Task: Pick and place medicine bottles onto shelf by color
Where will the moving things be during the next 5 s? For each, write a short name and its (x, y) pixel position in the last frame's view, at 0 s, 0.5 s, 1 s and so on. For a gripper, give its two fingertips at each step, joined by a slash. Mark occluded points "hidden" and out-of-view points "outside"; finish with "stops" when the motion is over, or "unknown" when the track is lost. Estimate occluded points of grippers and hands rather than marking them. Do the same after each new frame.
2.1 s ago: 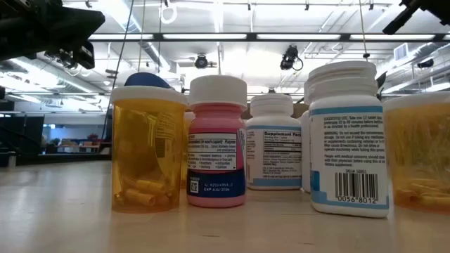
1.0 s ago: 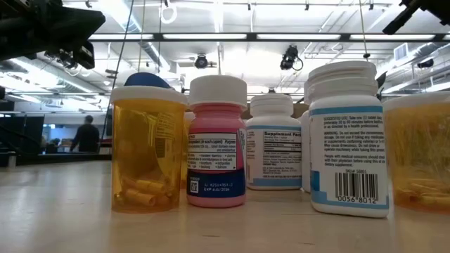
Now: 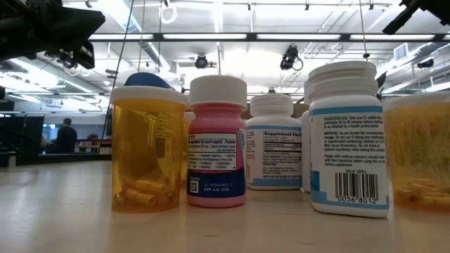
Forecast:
robot's left gripper: (105, 19)/(103, 17) (105, 19)/(103, 17) (105, 20)/(103, 17) (112, 16)/(110, 13) outside outside outside outside outside outside outside

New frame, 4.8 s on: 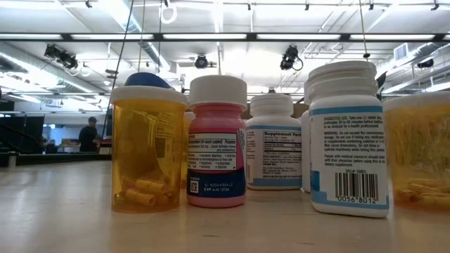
clear bottle with blue cap: (144, 133) (144, 133) (144, 133) (144, 133) (144, 133) (144, 133) (144, 133) (144, 133) (143, 133) (136, 133) (119, 134)
robot's left gripper: outside outside outside outside (149, 5)/outside (168, 37)/outside (207, 49)/(191, 28) (204, 81)/(187, 57) (209, 112)/(194, 97) (211, 126)/(196, 115) (210, 127)/(196, 118)

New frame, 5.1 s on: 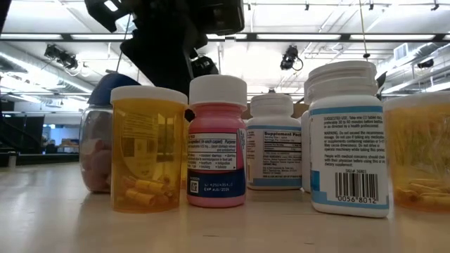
small amber pill bottle: (188, 150) (190, 145) (196, 87) (191, 62) (173, 73) (171, 85) (173, 89) stops
robot's left gripper: (210, 127)/(196, 119) (201, 122)/(191, 115) (198, 78)/(198, 66) (189, 52)/(193, 45) (170, 70)/(174, 67) (172, 79)/(177, 76) (172, 84)/(179, 80) (178, 52)/(187, 46) (173, 44)/(183, 40) (178, 60)/(178, 60) (177, 69)/(177, 69)

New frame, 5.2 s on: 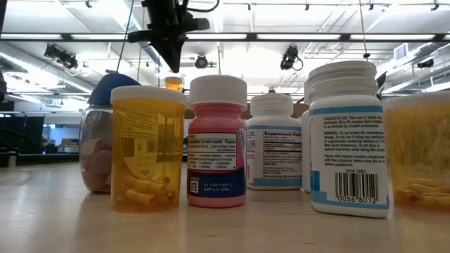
robot's left gripper: (177, 73)/(177, 73) (176, 77)/(177, 77) (183, 63)/(184, 63) (168, 93)/(169, 93) (172, 96)/(172, 96) (171, 98)/(171, 98) (175, 99)/(175, 99) (183, 97)/(184, 97) stops

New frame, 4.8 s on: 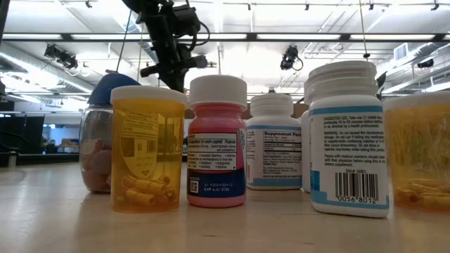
robot's left gripper: (182, 97)/(183, 97) (181, 98)/(182, 98) (173, 99)/(174, 99) (179, 97)/(179, 97) (174, 83)/(174, 83) (155, 18)/(158, 12) outside (101, 51)/(135, 17) (112, 84)/(161, 58) (102, 113)/(148, 97) (109, 117)/(153, 103)

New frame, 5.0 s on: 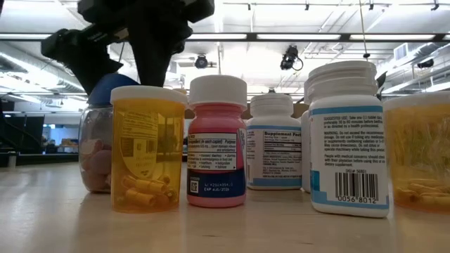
clear bottle with blue cap: (116, 134) (100, 134) (92, 134) (91, 130) (88, 115) (120, 84) (151, 64) (162, 60) (166, 78) stops
robot's left gripper: (109, 117)/(153, 103) (106, 113)/(140, 101) (82, 109)/(126, 92) (92, 111)/(131, 95) (91, 106)/(116, 93) (123, 74)/(141, 62) (152, 51)/(168, 40) (157, 52)/(171, 45) (161, 72)/(174, 67) stops

